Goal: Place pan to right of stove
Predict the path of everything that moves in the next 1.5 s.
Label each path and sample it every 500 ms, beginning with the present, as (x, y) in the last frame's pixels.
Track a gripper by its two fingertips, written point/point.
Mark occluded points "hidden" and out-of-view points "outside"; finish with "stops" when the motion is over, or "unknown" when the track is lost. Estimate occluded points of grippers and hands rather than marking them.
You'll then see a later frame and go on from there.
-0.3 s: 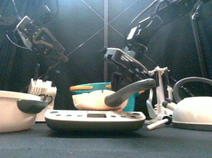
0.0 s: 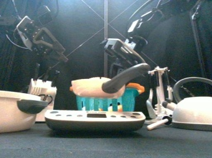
white pan with gray handle: (104, 85) (149, 67) (162, 85) (175, 104)
right gripper: (112, 86)/(115, 87) (151, 70)/(154, 73) (163, 85)/(166, 88) (176, 101)/(177, 103)

